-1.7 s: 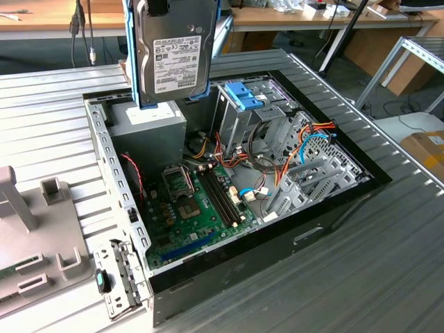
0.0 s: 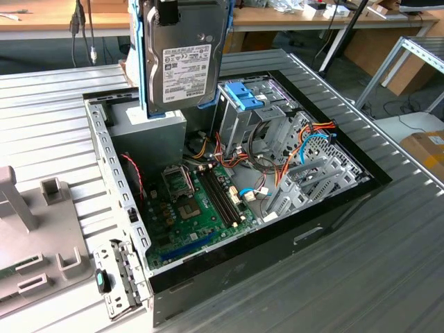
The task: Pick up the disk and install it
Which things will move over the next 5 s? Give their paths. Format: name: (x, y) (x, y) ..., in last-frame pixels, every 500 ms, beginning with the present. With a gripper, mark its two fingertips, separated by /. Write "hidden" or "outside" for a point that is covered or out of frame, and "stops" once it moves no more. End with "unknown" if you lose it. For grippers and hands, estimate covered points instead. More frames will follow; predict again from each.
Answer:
hard disk in blue caddy: (183, 54) (189, 62) (192, 66) (193, 68) (191, 70) (195, 72) (207, 72) (222, 72) (238, 80) (255, 88) (271, 96)
gripper: (162, 14)/(171, 26) (165, 19)/(175, 32) (169, 27)/(178, 40) (169, 27)/(178, 40) (167, 28)/(176, 41) (170, 30)/(179, 43) (186, 32)/(196, 45) (208, 31)/(218, 43) (227, 31)/(238, 43) (246, 40)/(258, 53) (260, 53)/(273, 66)

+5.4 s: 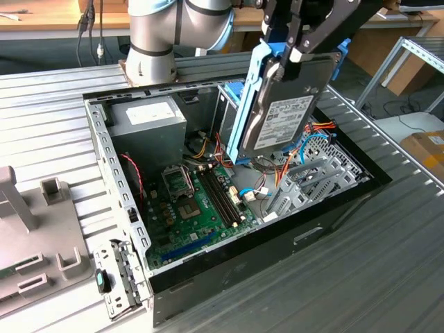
hard disk in blue caddy: (284, 103) (286, 104) (287, 105) (288, 105) (291, 104) (300, 105) (311, 106) (322, 107) (331, 109) (335, 108) (338, 110)
gripper: (273, 63)/(287, 78) (275, 65)/(290, 80) (276, 65)/(290, 80) (276, 65)/(290, 81) (279, 65)/(294, 80) (293, 69)/(308, 84) (318, 67)/(333, 81) (327, 68)/(343, 82) (333, 71)/(348, 84) (334, 71)/(349, 84) (343, 72)/(358, 85)

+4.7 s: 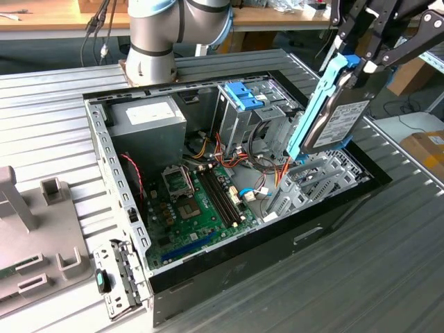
hard disk in blue caddy: (337, 108) (339, 112) (340, 116) (341, 121) (339, 124) (337, 126) (335, 127) (334, 131) (333, 134) stops
gripper: (338, 71)/(353, 84) (344, 75)/(359, 88) (345, 81)/(360, 94) (348, 87)/(362, 99) (344, 93)/(358, 106) (343, 94)/(356, 107) (340, 96)/(353, 109) (340, 99)/(353, 112) (339, 104)/(351, 117) stops

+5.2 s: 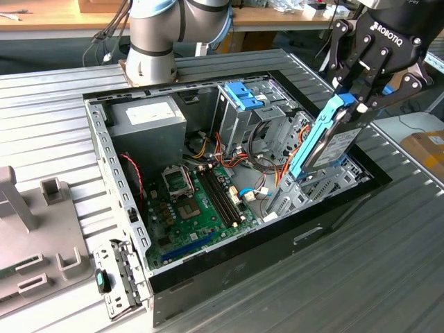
hard disk in blue caddy: (332, 135) (331, 139) (329, 143) (327, 147) (325, 150) (322, 156) (319, 164) stops
gripper: (338, 104)/(351, 117) (336, 109)/(349, 122) (334, 112)/(347, 125) (332, 119)/(344, 132) (330, 125)/(342, 138) (328, 131)/(340, 144) (325, 146)/(338, 161) stops

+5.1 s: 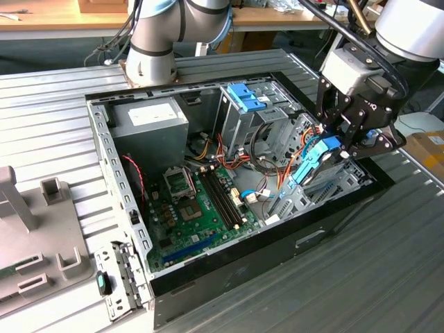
hard disk in blue caddy: (319, 165) (319, 165) (314, 174) (305, 189) stops
gripper: (325, 147)/(337, 161) (325, 147)/(337, 161) (332, 137)/(344, 151) (334, 134)/(347, 147) (335, 132)/(348, 146) (335, 132)/(348, 146) (336, 132)/(349, 146) (339, 131)/(352, 144) (337, 129)/(350, 143) stops

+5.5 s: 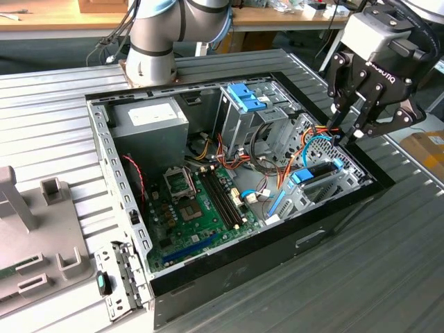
gripper: (336, 128)/(349, 141) (336, 127)/(349, 140) (340, 125)/(354, 138) (345, 123)/(358, 135) (346, 122)/(360, 134) (350, 121)/(364, 132) (353, 120)/(368, 131) (353, 121)/(369, 131) (355, 122)/(371, 131) (353, 123)/(369, 131) (351, 125)/(367, 131)

